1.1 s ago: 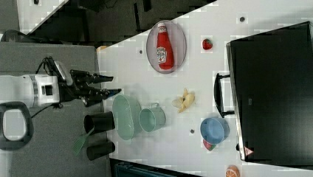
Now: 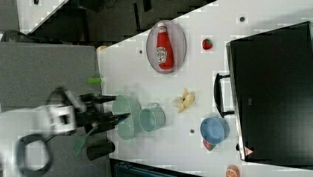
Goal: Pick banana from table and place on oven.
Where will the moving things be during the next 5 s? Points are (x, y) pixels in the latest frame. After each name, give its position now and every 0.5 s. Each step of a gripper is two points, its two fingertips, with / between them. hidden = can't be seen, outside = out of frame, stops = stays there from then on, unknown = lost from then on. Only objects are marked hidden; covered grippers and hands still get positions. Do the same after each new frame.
peeled toy banana: (185, 101) (185, 101) (183, 101) (181, 100) (180, 98) (157, 94) (122, 87) (174, 90) (217, 92) (240, 90) (253, 90)
black robot gripper: (116, 98)/(131, 114) (160, 99)/(173, 114) (176, 101)/(188, 114) (178, 102)/(189, 113) (177, 101)/(185, 108) (154, 98)/(162, 103) (118, 93)/(127, 98) (168, 95)/(177, 103) (211, 96)/(219, 106) (236, 95)/(245, 104) (225, 95)/(235, 106)

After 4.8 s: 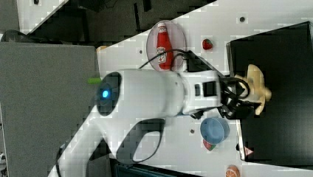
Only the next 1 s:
black robot gripper: (251, 94)/(261, 104) (185, 95)/(196, 110) (120, 95)/(131, 116)

